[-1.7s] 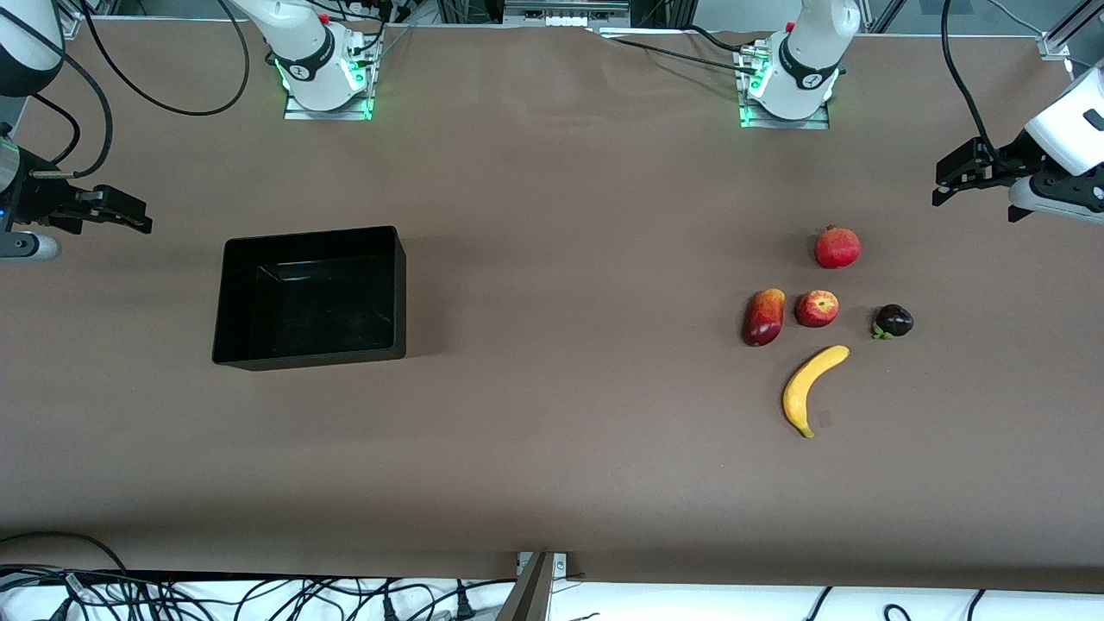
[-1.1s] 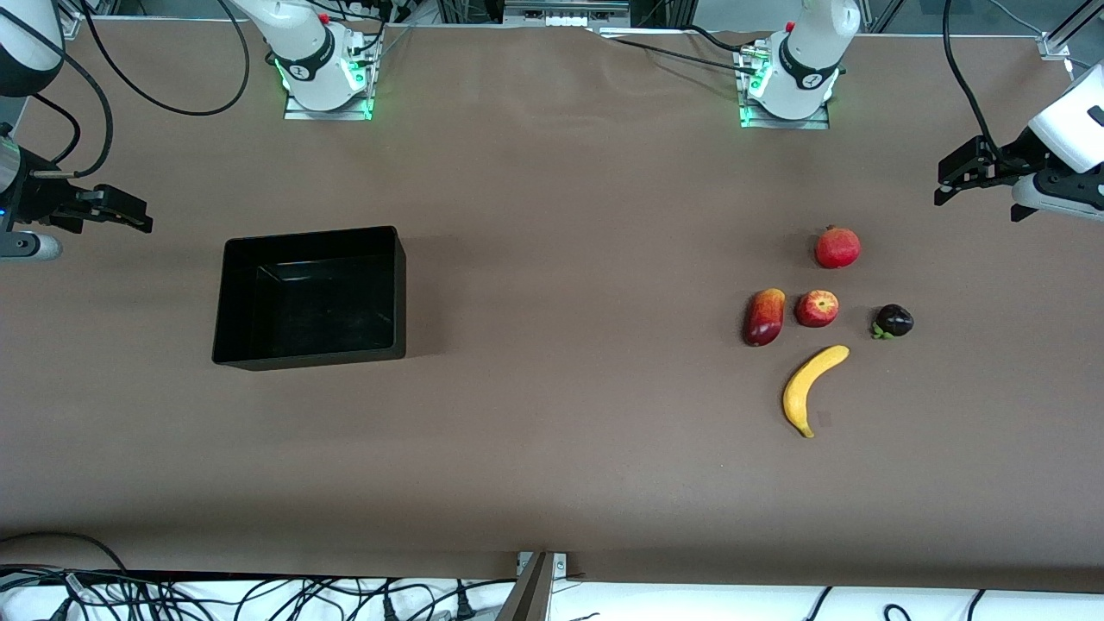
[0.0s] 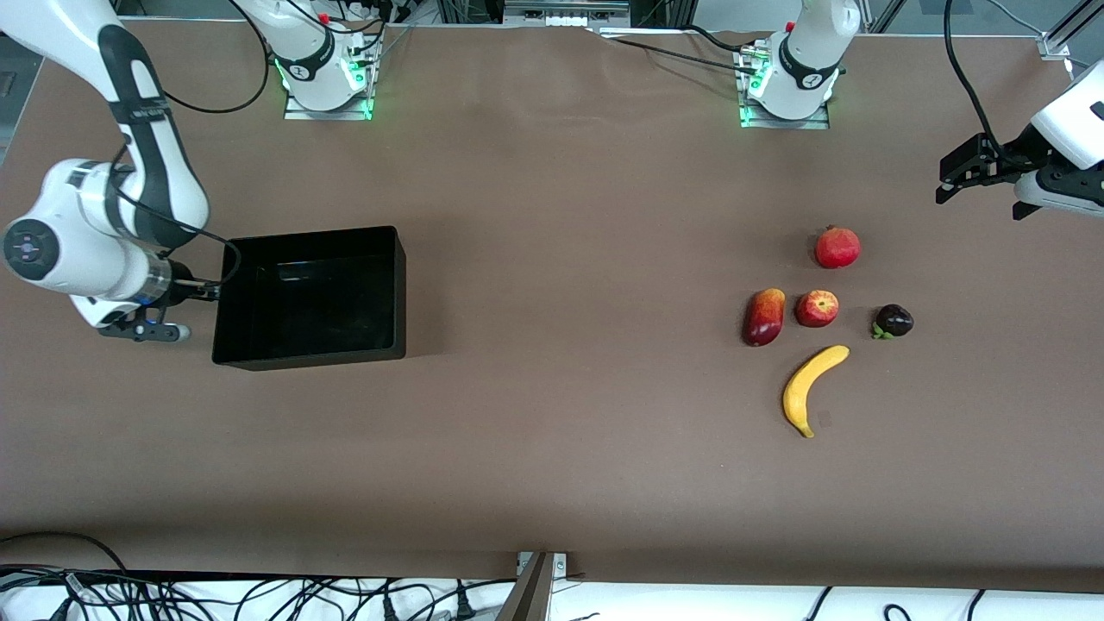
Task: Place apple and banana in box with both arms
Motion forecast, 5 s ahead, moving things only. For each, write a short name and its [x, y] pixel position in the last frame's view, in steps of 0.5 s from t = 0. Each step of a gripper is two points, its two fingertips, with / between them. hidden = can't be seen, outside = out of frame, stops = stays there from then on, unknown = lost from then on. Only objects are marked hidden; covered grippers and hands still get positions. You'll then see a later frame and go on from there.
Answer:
black box: [310, 298] [324, 306] [337, 314] [470, 292] [605, 271] [661, 264] stops
red apple: [816, 309] [816, 309] [816, 309] [816, 309] [816, 309] [816, 309] [816, 309] [816, 309] [815, 309] [814, 309] [781, 290]
robot's left gripper: [940, 198]/[1011, 213] [941, 198]/[1012, 213] [946, 198]/[1018, 212] [947, 198]/[1018, 212] [949, 207]/[1018, 219] [935, 224]/[1000, 236] [904, 258]/[966, 273] [836, 296]/[884, 316] [810, 289]/[850, 313] [796, 295]/[831, 317] [812, 301]/[841, 318]
robot's right gripper: [190, 293]/[235, 297] [229, 295]/[238, 296] [249, 301]/[251, 301] [360, 277]/[363, 277] [529, 255]/[531, 255] [577, 249]/[587, 249] [479, 261]/[529, 265] [247, 271]/[305, 276] [135, 238]/[198, 243] [101, 218]/[166, 226] [105, 220]/[170, 228]

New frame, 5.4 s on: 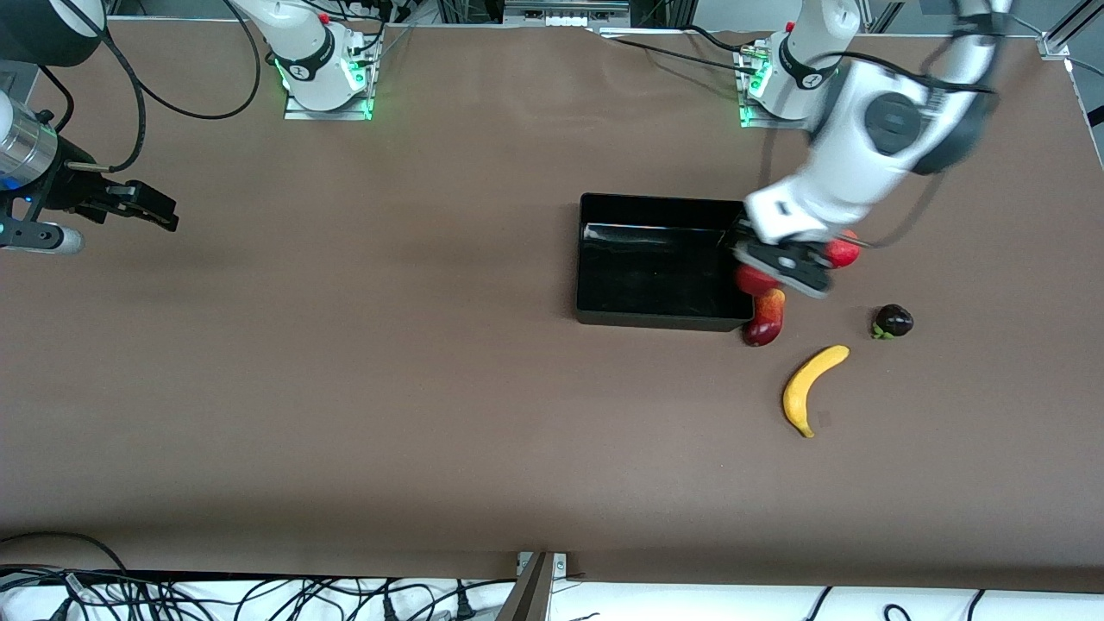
red apple: [756, 276] [630, 260] hidden hidden [604, 276] stops
yellow banana: [811, 386] [811, 386] [811, 386] [811, 386] [811, 386] [811, 386] [811, 386] [809, 386] [795, 372] [757, 337] [713, 296]
robot's left gripper: [741, 266]/[774, 283] [609, 252]/[640, 262] [590, 267]/[619, 275] [586, 266]/[624, 277] [668, 298]/[716, 308] [803, 335]/[847, 362] [796, 348]/[832, 380] [798, 359]/[817, 376] [798, 351]/[811, 364] [718, 254]/[729, 269] [695, 232]/[704, 246]

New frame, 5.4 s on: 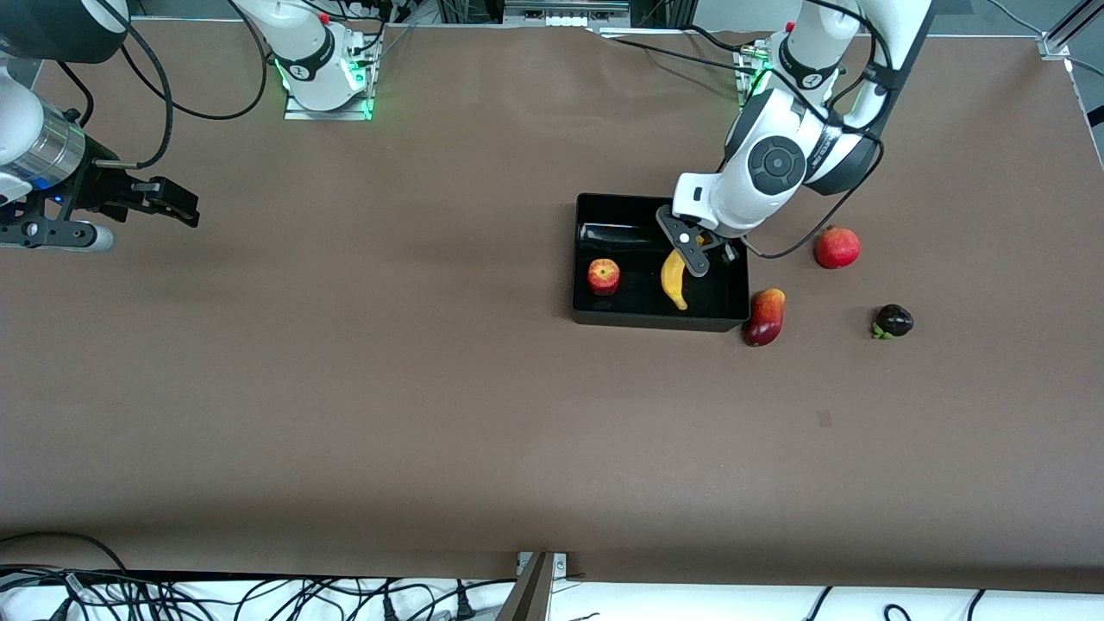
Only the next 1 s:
robot's left gripper: [690, 237]/[699, 251] [679, 243]/[690, 259] [730, 260]/[766, 295]

